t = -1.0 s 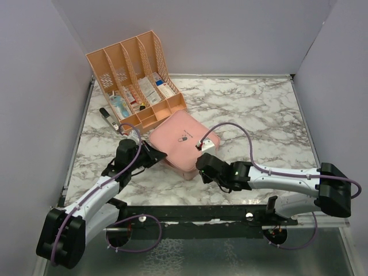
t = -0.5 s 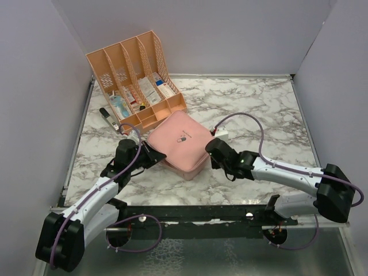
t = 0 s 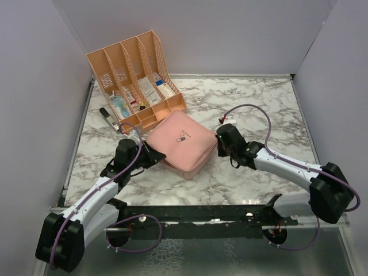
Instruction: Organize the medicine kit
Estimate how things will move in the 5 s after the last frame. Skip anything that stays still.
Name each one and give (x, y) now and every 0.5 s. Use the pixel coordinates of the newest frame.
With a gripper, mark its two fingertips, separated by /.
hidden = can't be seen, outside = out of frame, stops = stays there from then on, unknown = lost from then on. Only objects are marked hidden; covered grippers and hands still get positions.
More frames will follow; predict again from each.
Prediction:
pink medicine bag: (182, 144) (180, 142) (181, 141) (181, 140) (182, 140) (186, 138) (194, 139) (198, 140) stops
robot's left gripper: (164, 155)/(164, 155) (164, 156)/(164, 156) (161, 154)/(168, 152) (151, 139)/(166, 136) (148, 141)/(164, 137) (148, 144)/(163, 139) (164, 145)/(169, 144) (164, 150)/(170, 148) (128, 134)/(148, 134) (104, 143)/(127, 147) (98, 144)/(122, 146)
robot's right gripper: (219, 146)/(220, 146) (217, 138)/(218, 137) (215, 134)/(224, 133) (205, 148)/(213, 149) (200, 152)/(207, 154) (212, 145)/(212, 145) (226, 136)/(230, 137) (230, 136)/(240, 137) (265, 126)/(281, 132) (280, 137)/(297, 141) (277, 138)/(294, 142)

